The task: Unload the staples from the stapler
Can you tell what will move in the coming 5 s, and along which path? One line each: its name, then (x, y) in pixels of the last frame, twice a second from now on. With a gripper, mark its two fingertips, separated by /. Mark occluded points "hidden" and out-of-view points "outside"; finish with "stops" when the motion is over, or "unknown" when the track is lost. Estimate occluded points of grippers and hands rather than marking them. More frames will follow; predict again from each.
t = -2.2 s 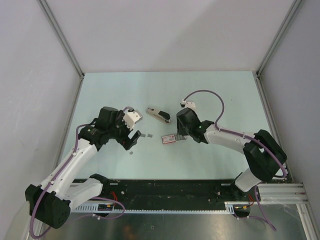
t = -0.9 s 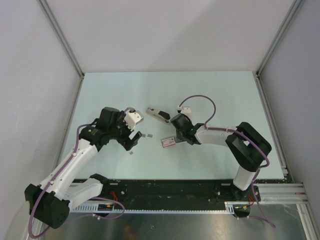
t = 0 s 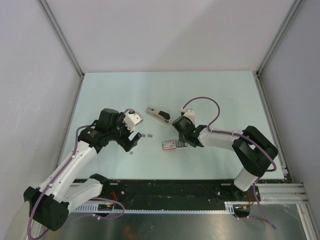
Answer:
robot's left gripper: (126, 130)/(137, 144) (127, 130)/(137, 144) (134, 129)/(143, 143) (141, 129)/(144, 144) (144, 128)/(145, 140) (143, 130)/(144, 135) (144, 132)/(145, 139) (144, 135)/(144, 135) (146, 118)/(147, 120) (144, 124)/(146, 135) (143, 125)/(144, 137)
robot's right gripper: (182, 137)/(187, 136) (183, 137)/(187, 137) (185, 139)/(189, 139) (183, 129)/(188, 130) (177, 143)/(182, 142) (176, 141)/(180, 141) (178, 138)/(182, 138) (179, 136)/(183, 136) (182, 131)/(186, 131) stops

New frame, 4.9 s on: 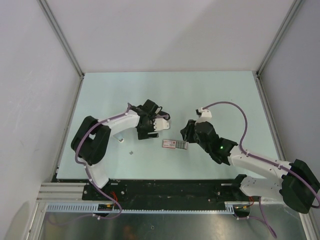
small grey staple strip: hidden hidden hidden hidden hidden (157, 91) (161, 101) (161, 102) (161, 103) (161, 105) (162, 108)
robot's left gripper: (143, 125)/(144, 138) (143, 126)/(143, 135) (143, 130)/(144, 134) (144, 132)/(144, 133) (148, 124)/(148, 124) (156, 86)/(156, 86) (162, 99)/(162, 99) (160, 99)/(160, 99) (160, 101)/(160, 101) (160, 103)/(160, 103) (160, 102)/(160, 105)
robot's right gripper: (182, 131)/(186, 131) (182, 130)/(186, 130) (182, 130)/(186, 130) (181, 131)/(185, 131) (184, 127)/(188, 127) (172, 113)/(178, 111) (164, 106)/(167, 102) (159, 108)/(162, 104) (158, 107)/(160, 105) (158, 106)/(158, 106) (160, 110)/(160, 110)

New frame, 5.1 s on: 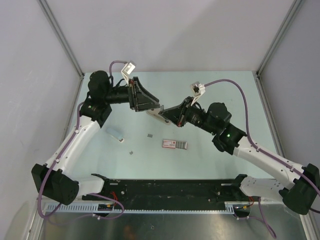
small grey staple strip: (162, 109) (181, 117) (191, 138) hidden hidden hidden hidden hidden hidden hidden hidden
robot's left gripper: (159, 101)/(160, 105) (162, 111)/(168, 117) (165, 125)/(170, 131) (167, 128)/(171, 134) (168, 134)/(171, 139) (168, 135)/(171, 141) (162, 125)/(166, 131) (151, 115)/(156, 121) (149, 119)/(154, 125) stops
robot's right gripper: (162, 111)/(162, 111) (181, 121)/(181, 121) (191, 141)/(191, 141) (186, 142)/(186, 142) (189, 139)/(189, 139) (188, 141)/(188, 141) (180, 145)/(180, 145) (177, 148)/(177, 148) stops

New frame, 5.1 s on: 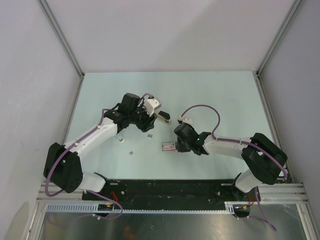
robot's left gripper: (149, 121)/(154, 127) (149, 121)/(154, 127) (149, 122)/(154, 128) (149, 121)/(154, 128) (149, 121)/(154, 128) (148, 122)/(153, 128) (148, 122)/(153, 128) (148, 122)/(153, 128) (148, 123)/(153, 131) (148, 131)/(150, 140) (150, 130)/(151, 140)
robot's right gripper: (178, 148)/(178, 148) (176, 148)/(180, 147) (177, 148)/(180, 147) (178, 146)/(178, 146) (179, 149)/(179, 149) (179, 150)/(179, 150) (179, 149)/(179, 149) (179, 148)/(179, 148) (175, 143)/(178, 142) (172, 147)/(177, 146) (171, 145)/(175, 145)

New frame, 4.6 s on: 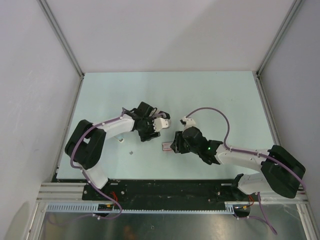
robot's left gripper: (148, 130)/(150, 140) (150, 130)/(151, 140) (150, 133)/(151, 136) (150, 132)/(151, 137) (151, 133)/(151, 137) (151, 133)/(151, 137) (151, 135)/(151, 135) (163, 97)/(163, 97) (159, 116)/(161, 121) (151, 128)/(155, 135) (149, 132)/(153, 139)
robot's right gripper: (171, 146)/(176, 145) (172, 145)/(175, 145) (173, 145)/(175, 145) (173, 144)/(175, 144) (173, 145)/(175, 145) (173, 145)/(175, 145) (174, 145)/(175, 144) (178, 129)/(181, 129) (175, 133)/(180, 132) (169, 145)/(175, 144) (169, 145)/(174, 143)

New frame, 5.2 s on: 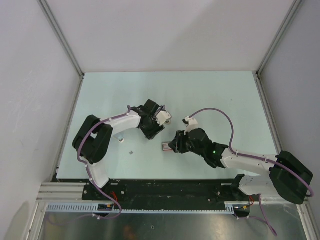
small grey staple strip: hidden hidden hidden hidden hidden hidden (149, 133) (164, 113) (170, 112) (170, 115) (170, 115)
robot's left gripper: (148, 131)/(153, 138) (149, 132)/(153, 137) (149, 133)/(153, 138) (149, 132)/(152, 137) (147, 132)/(151, 137) (148, 135)/(150, 137) (151, 132)/(151, 133) (170, 103)/(171, 104) (173, 109)/(173, 109) stops
robot's right gripper: (169, 145)/(174, 143) (169, 144)/(174, 143) (169, 144)/(174, 143) (169, 144)/(174, 143) (169, 144)/(174, 143) (169, 144)/(174, 143) (170, 141)/(175, 140) (169, 129)/(177, 125) (174, 116)/(180, 111) (171, 114)/(174, 111) (169, 113)/(171, 111)

